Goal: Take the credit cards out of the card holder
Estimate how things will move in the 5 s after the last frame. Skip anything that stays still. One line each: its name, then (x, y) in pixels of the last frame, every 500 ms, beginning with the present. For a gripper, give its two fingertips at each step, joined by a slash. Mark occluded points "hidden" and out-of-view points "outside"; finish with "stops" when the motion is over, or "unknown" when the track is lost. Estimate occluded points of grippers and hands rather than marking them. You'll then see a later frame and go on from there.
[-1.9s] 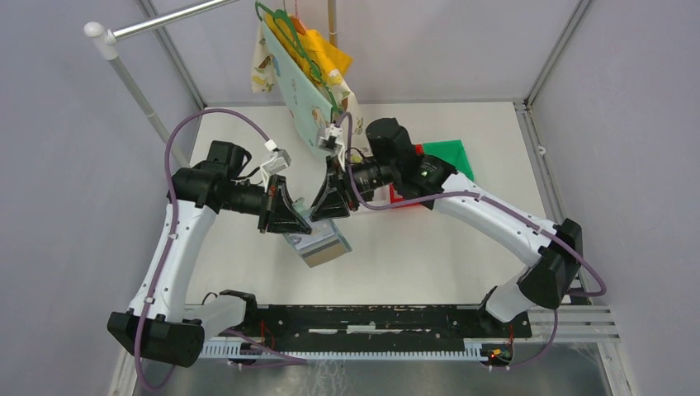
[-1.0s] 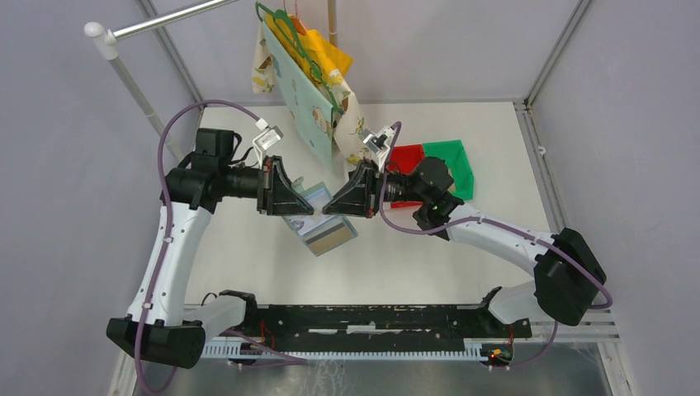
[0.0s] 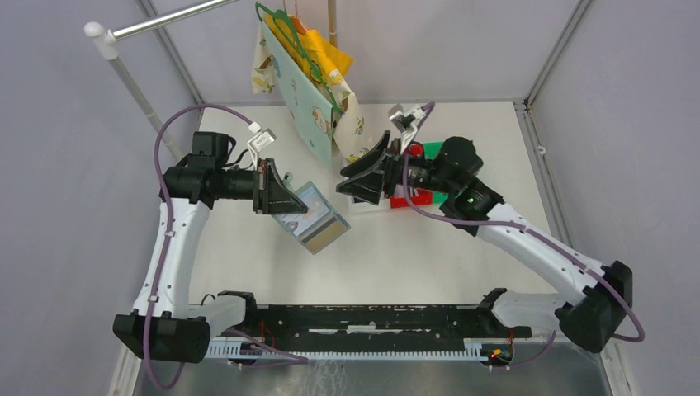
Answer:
light green card holder: (311, 218) (298, 201) (296, 202) (296, 201) (295, 202) (295, 202) (295, 204) (295, 205) (292, 201) stops
white credit card: (305, 211) (292, 196) (292, 197) (292, 196) (292, 198) (293, 199) (294, 202) (299, 211) (313, 224) (330, 237) (351, 225)
robot's left gripper: (307, 207)/(307, 207) (296, 190)/(296, 190) (296, 191)/(296, 191) (295, 189)/(295, 189) (295, 190)/(295, 192) (295, 194)/(295, 194) (295, 196)/(295, 196) (294, 196)/(294, 196) (294, 196)/(294, 196) (288, 187)/(288, 187) (285, 192)/(285, 192)
robot's right gripper: (337, 187)/(341, 172) (315, 217)/(319, 209) (303, 207)/(305, 205) (295, 201)/(295, 201) (298, 203)/(298, 203) (302, 207)/(301, 206) (305, 206)/(305, 206) (314, 214)/(314, 214) (310, 208)/(310, 208) (323, 218)/(323, 218) (395, 151)/(395, 151)

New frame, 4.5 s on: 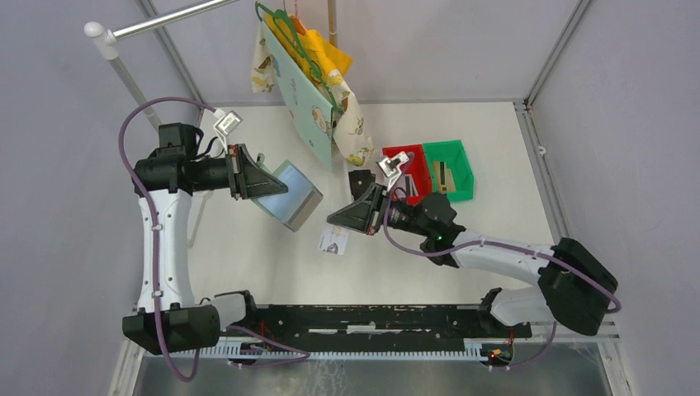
light green card holder: (288, 196) (287, 199) (287, 202) (287, 206) (287, 209) (289, 214) (292, 218) (298, 226) (305, 233) (307, 224) (315, 207)
white credit card: (334, 237) (352, 224) (370, 211) (388, 197) (406, 184) hidden hidden hidden hidden hidden hidden
robot's left gripper: (288, 187)/(288, 187) (285, 192)/(285, 192) (285, 200)/(285, 200) (285, 202)/(285, 202) (285, 202)/(285, 202) (286, 202)/(286, 202) (290, 210)/(290, 210) (297, 221)/(297, 221) (301, 226)/(301, 226) (301, 213)/(302, 236) (294, 191)/(303, 208)
robot's right gripper: (328, 216)/(328, 216) (397, 147)/(397, 147) (404, 159)/(404, 159) (398, 172)/(398, 172) (394, 170)/(406, 166) (374, 161)/(398, 144) (327, 220)/(331, 187) (319, 228)/(318, 193) (310, 240)/(308, 232) (301, 230)/(301, 230) (313, 212)/(313, 212)

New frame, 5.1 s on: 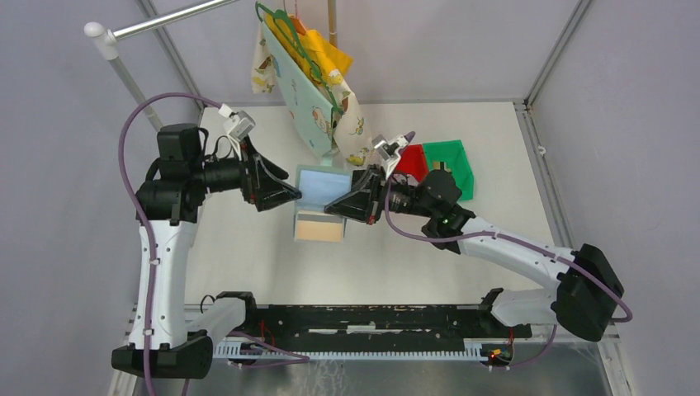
light green card holder: (322, 203) (329, 192) (334, 184) (331, 189) (328, 194) (326, 194) (325, 194) (323, 194) (321, 196) (318, 199) (316, 202)
robot's left gripper: (290, 175)/(301, 192) (296, 178)/(304, 188) (300, 194)/(303, 205) (298, 212)/(299, 236) (298, 214)/(298, 240) (298, 214)/(298, 237) (299, 216)/(299, 231) (299, 217)/(299, 230) (299, 217)/(298, 231) (299, 219)/(298, 232) (297, 223)/(297, 234)
robot's right gripper: (325, 205)/(325, 205) (339, 190)/(339, 189) (336, 188)/(336, 187) (336, 190)/(336, 190) (331, 197)/(331, 197) (326, 197)/(326, 197) (325, 199)/(325, 198) (325, 198)/(325, 198) (323, 199)/(323, 199) (322, 202)/(321, 202) (317, 206)/(317, 206)

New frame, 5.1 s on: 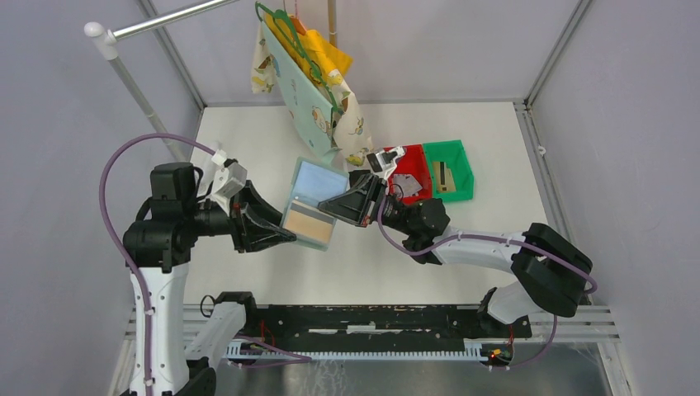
light green card holder: (315, 203) (317, 201) (318, 199) (323, 204) (322, 205) (321, 213) (319, 229) (317, 236) (320, 238) (326, 234) (325, 234)
robot's left gripper: (296, 222)/(296, 232) (296, 222)/(296, 229) (297, 221)/(296, 225) (296, 211)/(296, 213) (297, 206)/(297, 207) (295, 224)/(295, 226) (294, 236)/(294, 238) (293, 237)/(293, 239) (300, 226)/(301, 247) (307, 226)/(306, 244) (309, 228)/(305, 242)
robot's right gripper: (317, 206)/(317, 206) (318, 205)/(317, 205) (320, 203)/(319, 203) (319, 216)/(313, 212) (352, 208)/(347, 185) (335, 173)/(344, 131) (305, 237)/(296, 198) (308, 239)/(303, 221) (332, 241)/(332, 240) (325, 227)/(325, 226) (326, 227)/(326, 227)

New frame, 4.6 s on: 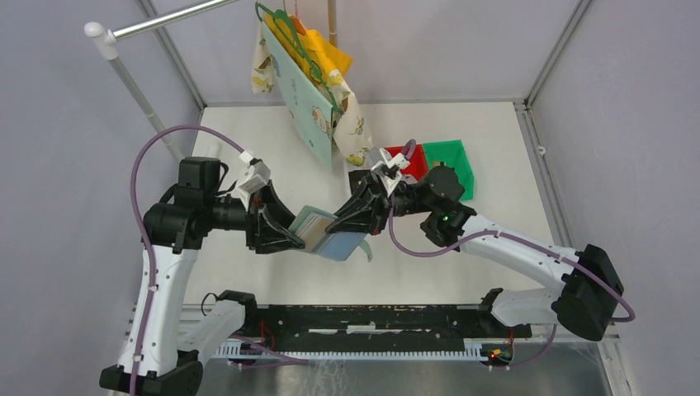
light green card holder: (327, 233) (325, 234) (323, 235) (320, 236) (318, 235) (317, 233) (316, 231) (315, 232) (313, 233) (312, 227) (312, 225)
robot's left gripper: (307, 227)/(306, 242) (308, 229)/(305, 240) (302, 228)/(301, 233) (297, 226)/(298, 235) (300, 224)/(300, 224) (300, 214)/(300, 215) (301, 213)/(301, 213) (301, 213)/(301, 214) (299, 209)/(300, 220) (302, 223)/(303, 232) (302, 228)/(303, 232)
robot's right gripper: (325, 226)/(325, 225) (326, 228)/(326, 228) (326, 229)/(326, 228) (319, 234)/(318, 232) (320, 233)/(318, 226) (330, 245)/(321, 226) (339, 250)/(326, 226) (326, 239)/(323, 228) (319, 230)/(319, 230) (311, 220)/(311, 220) (308, 223)/(308, 223)

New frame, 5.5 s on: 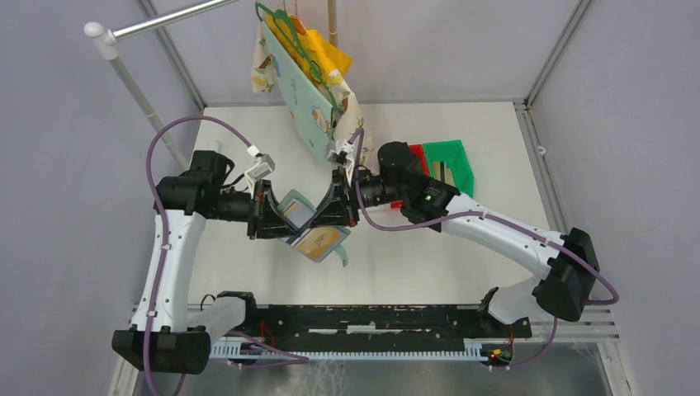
light green card holder: (312, 225) (310, 213) (307, 203) (309, 215) (310, 218) (309, 207) (308, 201) (307, 202) (306, 204) (303, 205) (300, 207)
robot's left gripper: (302, 229)/(302, 231) (304, 219)/(304, 221) (302, 203)/(303, 204) (303, 209)/(305, 216) (305, 219)/(305, 220) (300, 202)/(301, 203) (303, 194)/(303, 195) (305, 198)/(306, 199) stops
robot's right gripper: (308, 223)/(308, 222) (316, 214)/(319, 194) (312, 204)/(315, 182) (307, 196)/(307, 195) (305, 214)/(305, 208) (333, 175)/(337, 163) (311, 217)/(312, 211) (307, 215)/(307, 209) (312, 215)/(313, 208) (306, 212)/(306, 209) (305, 210)/(305, 210)

